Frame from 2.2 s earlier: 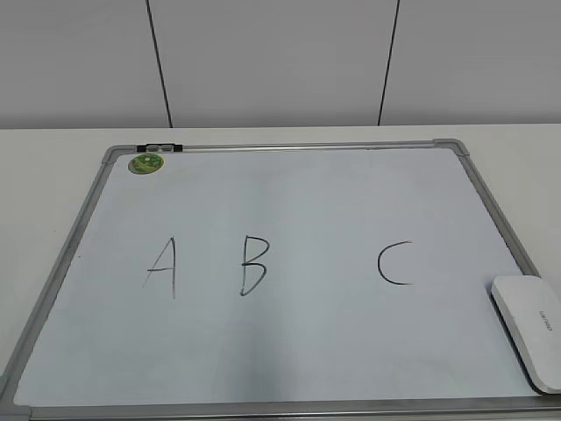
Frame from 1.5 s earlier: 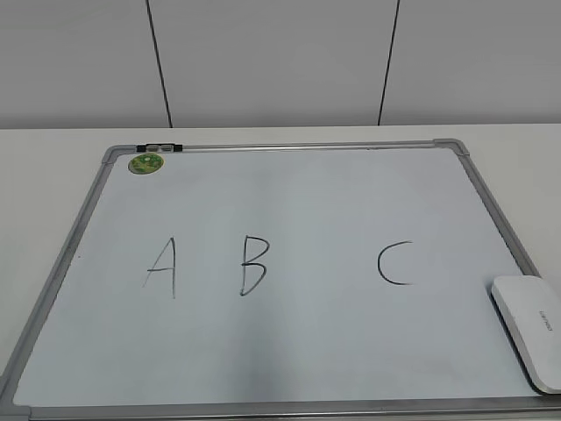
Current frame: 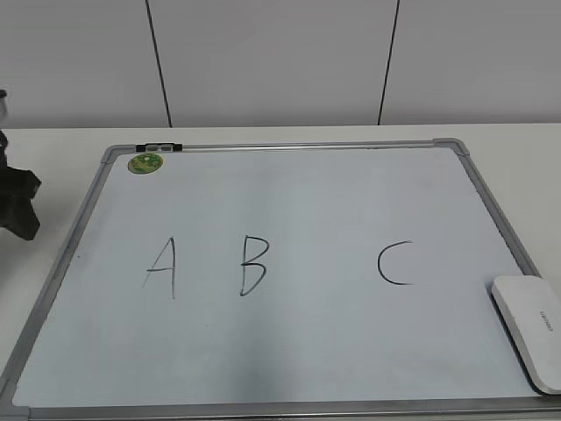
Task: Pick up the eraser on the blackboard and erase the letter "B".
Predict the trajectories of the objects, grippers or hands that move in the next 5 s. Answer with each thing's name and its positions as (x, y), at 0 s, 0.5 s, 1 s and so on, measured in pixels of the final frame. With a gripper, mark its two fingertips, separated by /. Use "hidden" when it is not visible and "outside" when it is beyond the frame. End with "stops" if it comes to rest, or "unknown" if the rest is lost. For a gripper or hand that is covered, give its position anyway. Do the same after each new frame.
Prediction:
robot's left gripper: (10, 213)/(45, 212) (55, 226)/(74, 225) (66, 229)/(83, 228) (73, 234)/(80, 234) stops
robot's right gripper: outside outside outside outside outside outside outside outside outside (541, 323)/outside (520, 335)/outside

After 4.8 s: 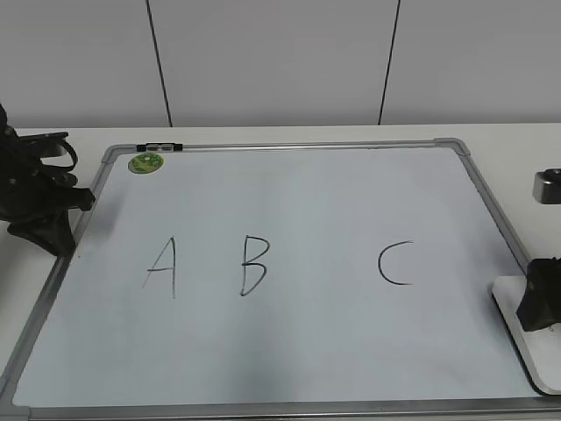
white board eraser: (535, 332) (535, 332) (537, 331) (491, 282) (407, 215) (304, 226) (285, 243) (277, 250) (261, 261) (244, 273) (240, 276)
robot's right gripper: (528, 328)/outside (514, 342)/outside (518, 344)/outside (511, 295)/(556, 294) (365, 216)/(404, 205) (275, 234)/(310, 217) (263, 253)/(294, 231) (261, 256)/(289, 234) (248, 265)/(275, 240) (219, 287)/(248, 259) (219, 287)/(248, 258)

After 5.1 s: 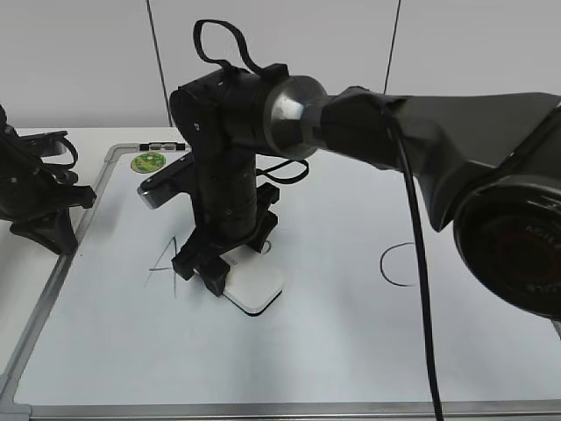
white board eraser: (240, 276) (252, 266) (296, 235) (320, 175) (394, 166) (501, 199) (524, 214) (504, 221) (498, 226) stops
robot's left gripper: (80, 234)/(82, 234) (81, 233)/(83, 233) (82, 233)/(84, 233) (82, 232)/(84, 232) (82, 232)/(84, 232) (82, 232)/(84, 232) (83, 232)/(85, 232) (83, 232)/(85, 232) (83, 232)/(85, 232) (72, 192)/(98, 189) (35, 94)/(68, 90)
robot's right gripper: (219, 287)/(249, 257) (239, 271)/(269, 247) (281, 242)/(311, 224) (296, 191)/(327, 173) (375, 172)/(412, 155) (495, 215)/(538, 210) (491, 223)/(533, 223) (477, 223)/(516, 223) (476, 193)/(523, 193) (494, 118)/(541, 118) (547, 65)/outside

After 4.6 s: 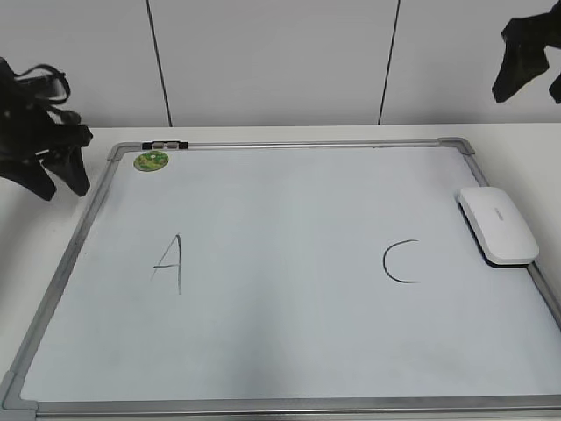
robot's left gripper: (65, 173)/(95, 169) (8, 42)/(43, 36) outside stops
robot's right gripper: (499, 96)/(547, 96) outside outside outside outside stops

